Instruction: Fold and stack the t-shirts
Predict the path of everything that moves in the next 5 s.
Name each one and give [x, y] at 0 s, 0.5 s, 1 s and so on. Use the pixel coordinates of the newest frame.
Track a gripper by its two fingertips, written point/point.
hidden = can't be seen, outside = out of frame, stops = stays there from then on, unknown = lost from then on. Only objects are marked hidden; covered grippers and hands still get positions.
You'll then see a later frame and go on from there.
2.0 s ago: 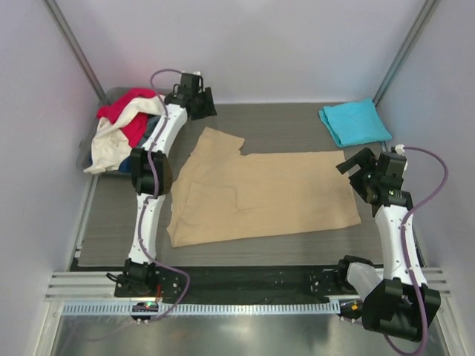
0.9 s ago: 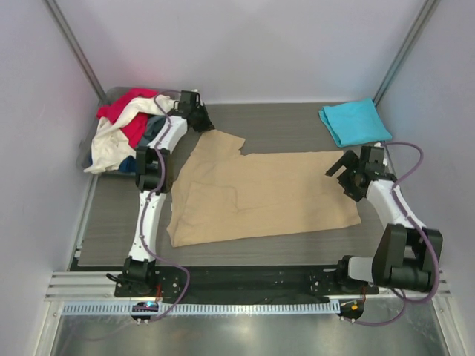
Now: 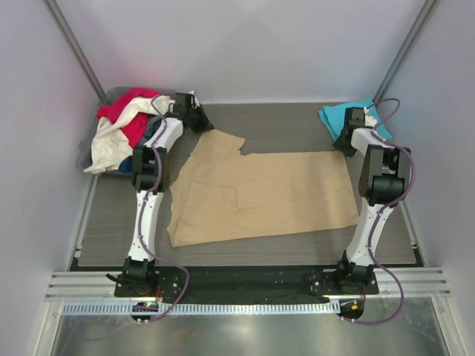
tan t-shirt: [258, 192] [258, 193] [259, 193] [261, 199] [264, 206] [263, 211] [262, 210] [262, 208] [250, 201] [242, 200] [240, 200]
robot's left gripper: [214, 129]/[214, 129] [212, 133]/[212, 133] [205, 144]/[205, 144] [206, 167]/[206, 167] [193, 202]/[193, 202] [190, 214]/[191, 213] [180, 221]/[192, 218] [198, 213]/[207, 211] [228, 153]/[236, 151] [229, 117]/[250, 110] [177, 151]/[202, 146]
robot's right gripper: [340, 150]/[346, 154] [342, 152]/[342, 152] [343, 149]/[343, 149] [346, 160]/[346, 160] [355, 165]/[355, 165] [352, 179]/[354, 180] [332, 164]/[352, 177] [304, 188]/[323, 197] [258, 219]/[276, 226] [233, 195]/[257, 197] [230, 158]/[252, 159]

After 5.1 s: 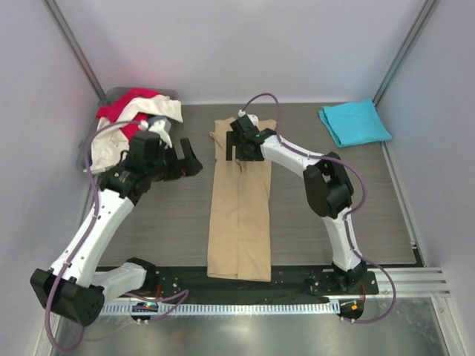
tan t-shirt: [240, 200] [243, 188] [246, 174] [247, 171] [247, 171] [247, 171] [247, 170] [246, 168] [246, 157] [245, 154] [245, 153]
robot's left gripper: [177, 170]/[201, 165] [169, 203]/[193, 200] [175, 211]/[198, 206] [191, 238]/[211, 232] [210, 235]/[225, 229] [220, 235]/[226, 232] [222, 241]/[222, 241] [224, 221]/[225, 220] [217, 175]/[217, 175] [217, 157]/[218, 157] [211, 152]/[224, 149]
robot's right gripper: [230, 159]/[251, 159] [230, 147]/[249, 147] [235, 127]/[255, 130] [268, 157]/[290, 161] [278, 229]/[292, 235] [272, 237]/[277, 239] [281, 243]/[282, 243] [286, 218]/[287, 218] [280, 173]/[280, 173] [275, 156]/[276, 156] [266, 149]/[279, 154]

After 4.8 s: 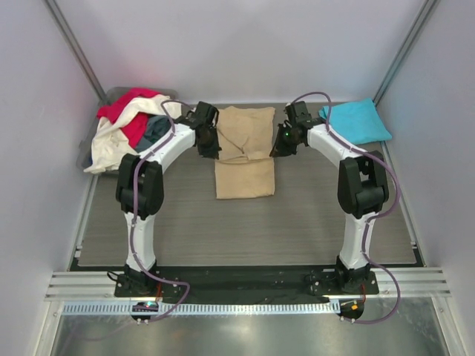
tan t-shirt: [245, 153] [245, 153] [245, 153] [245, 153] [245, 153] [245, 153] [243, 159] [243, 159] [243, 160] [244, 166] [246, 190]
robot's left gripper: [217, 157]/[217, 157] [201, 129]/[224, 124] [198, 204]/[216, 198] [211, 201]/[224, 194] [222, 195]/[224, 194] [219, 190]/[219, 190] [203, 210]/[222, 202] [206, 212]/[220, 206] [214, 207]/[220, 204] [220, 207]/[220, 207] [215, 219]/[215, 219]
robot's right gripper: [272, 155]/[273, 155] [270, 136]/[287, 143] [277, 198]/[285, 201] [270, 194]/[276, 196] [272, 193]/[273, 194] [281, 187]/[281, 187] [279, 203]/[294, 209] [271, 203]/[283, 209] [271, 202]/[274, 203] [276, 202]/[276, 202] [291, 216]/[291, 216]

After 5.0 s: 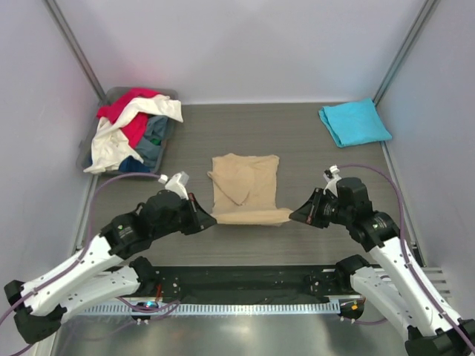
tan t-shirt: [246, 190] [244, 195] [245, 193] [244, 189] [244, 189] [242, 188] [268, 167] [322, 136] [342, 119] [344, 119] [349, 121]
robot's left gripper: [215, 219]/[215, 219] [207, 192]/[207, 192] [214, 168]/[214, 168] [210, 146]/[230, 138] [187, 165]/[210, 158] [161, 200]/[187, 195] stops
robot's right gripper: [291, 216]/[291, 216] [285, 185]/[286, 185] [285, 175]/[285, 175] [276, 157]/[292, 166] [275, 182]/[290, 190] [263, 184]/[267, 186] [282, 159]/[283, 159] [335, 116]/[335, 116] [352, 96]/[352, 96] [359, 97]/[359, 97] [358, 112]/[381, 109]

